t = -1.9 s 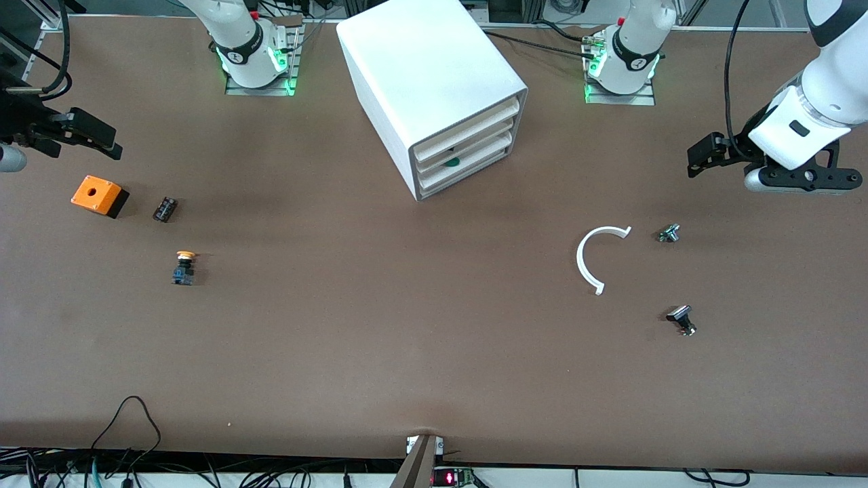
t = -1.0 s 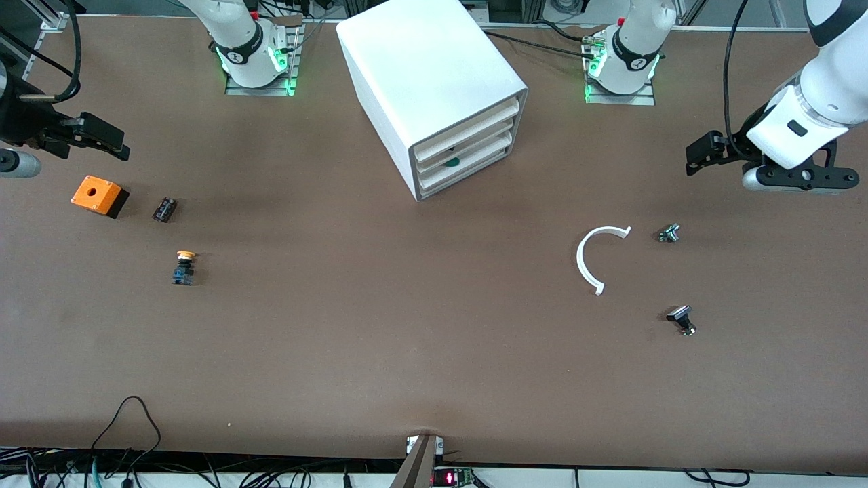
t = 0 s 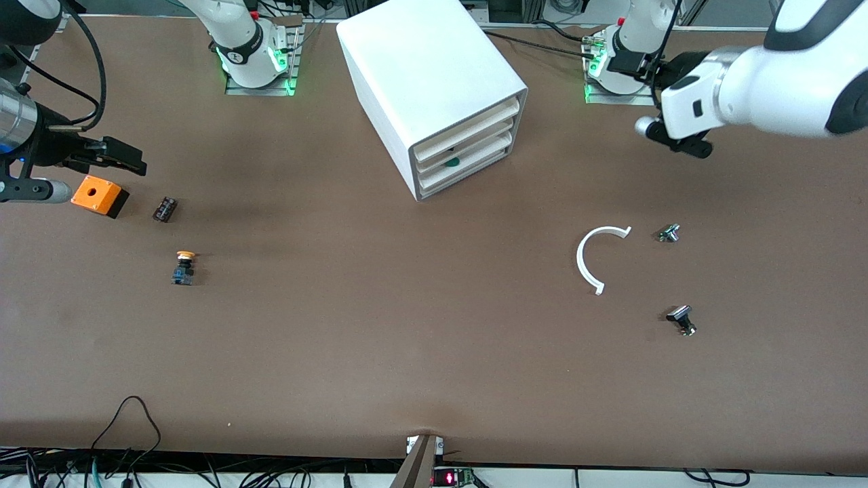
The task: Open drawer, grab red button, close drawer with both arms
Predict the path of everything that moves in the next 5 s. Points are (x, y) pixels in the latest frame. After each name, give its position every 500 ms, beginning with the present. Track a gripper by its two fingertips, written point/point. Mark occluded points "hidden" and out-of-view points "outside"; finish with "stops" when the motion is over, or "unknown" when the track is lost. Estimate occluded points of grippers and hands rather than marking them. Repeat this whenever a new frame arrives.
white drawer: (450, 122) (450, 122) (450, 122) (450, 122) (450, 122) (450, 122) (450, 122) (450, 122) (452, 127) (457, 139) (464, 152)
robot's left gripper: (612, 65)/(651, 81) (574, 116)/(601, 136) (532, 169)/(540, 188) (501, 170)/(499, 184) (493, 144)/(491, 160) (486, 139)/(487, 154) (484, 131)/(484, 142) (482, 130)/(482, 137) (478, 131)/(478, 134) (487, 151)/(487, 154) (496, 172)/(496, 174)
robot's right gripper: (90, 168)/(142, 170) (107, 183)/(158, 185) (130, 192)/(180, 193) (156, 195)/(205, 197) (181, 197)/(229, 197) (209, 198)/(256, 199) (240, 195)/(287, 199) (262, 205)/(308, 209) (279, 211)/(325, 214) (300, 218)/(346, 221) (342, 219)/(389, 219)

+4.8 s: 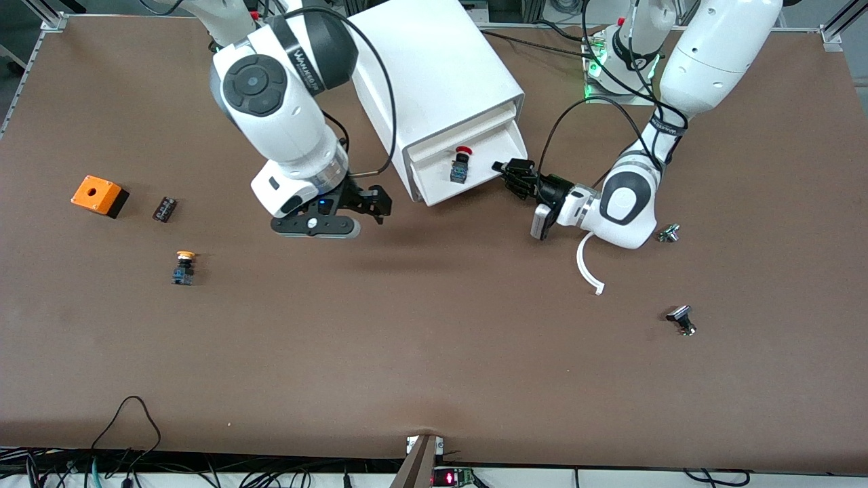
red button: (460, 164) (463, 168) (467, 172) (469, 175) hidden hidden hidden (412, 230) (307, 265) (248, 276) (216, 278)
robot's left gripper: (491, 165)/(491, 167) (499, 183)/(499, 188) (524, 194)/(526, 214) (571, 200)/(587, 221) (616, 204)/(655, 229) (667, 230)/(718, 251) (675, 231)/(730, 244) (676, 195)/(732, 204) (665, 191)/(717, 188) (593, 234)/(636, 226) (538, 231)/(577, 222)
robot's right gripper: (330, 219)/(376, 220) (369, 212)/(415, 210) (419, 212)/(463, 210) (443, 200)/(483, 206) (456, 184)/(493, 192) (462, 179)/(484, 184) (465, 177)/(482, 180) (414, 225)/(433, 229) (291, 267)/(311, 266) (218, 297)/(236, 292) (203, 286)/(220, 282)

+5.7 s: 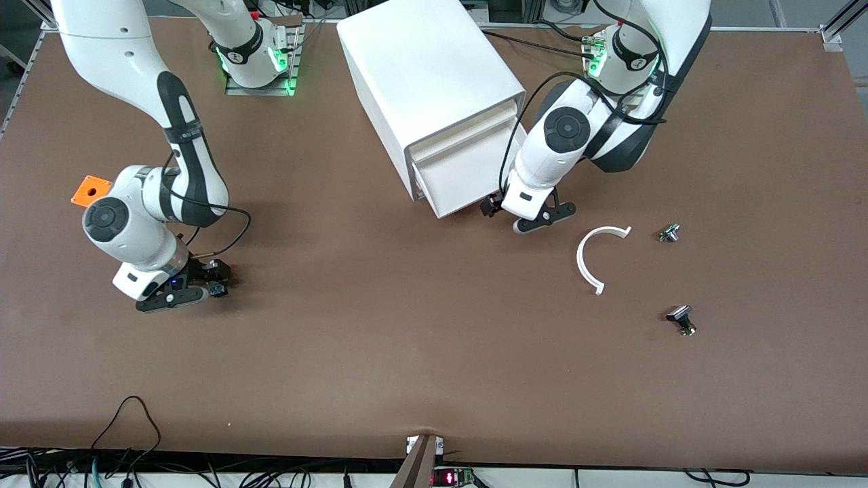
white drawer: (471, 161) (465, 150) (460, 141) (456, 134) (452, 126) stops
robot's left gripper: (490, 213)/(523, 201) (479, 198)/(511, 185) (471, 172)/(504, 159) (463, 159)/(496, 146) (462, 156)/(495, 143) (491, 171)/(529, 159) (571, 191)/(618, 189) (639, 170)/(691, 173) (665, 158)/(718, 166) (706, 173)/(757, 184) (710, 173)/(763, 182)
robot's right gripper: (186, 290)/(221, 282) (168, 284)/(209, 280) (150, 269)/(194, 263) (112, 236)/(162, 232) (87, 204)/(140, 202) (80, 183)/(133, 184) (80, 165)/(130, 169) (86, 147)/(141, 153) (84, 149)/(140, 150) (57, 148)/(116, 148) (57, 148)/(116, 148)

